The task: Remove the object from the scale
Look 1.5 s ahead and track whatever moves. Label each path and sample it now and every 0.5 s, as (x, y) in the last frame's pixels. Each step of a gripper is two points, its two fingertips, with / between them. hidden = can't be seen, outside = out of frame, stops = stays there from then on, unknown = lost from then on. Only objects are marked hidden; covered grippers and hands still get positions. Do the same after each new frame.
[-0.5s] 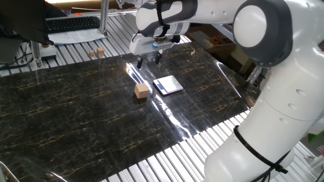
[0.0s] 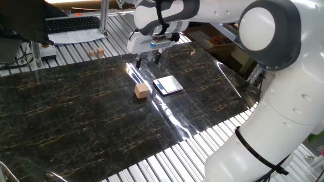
gripper: (155, 64)/(139, 68) (155, 64)/(139, 68) (155, 64)/(139, 68) (149, 65)/(146, 66)

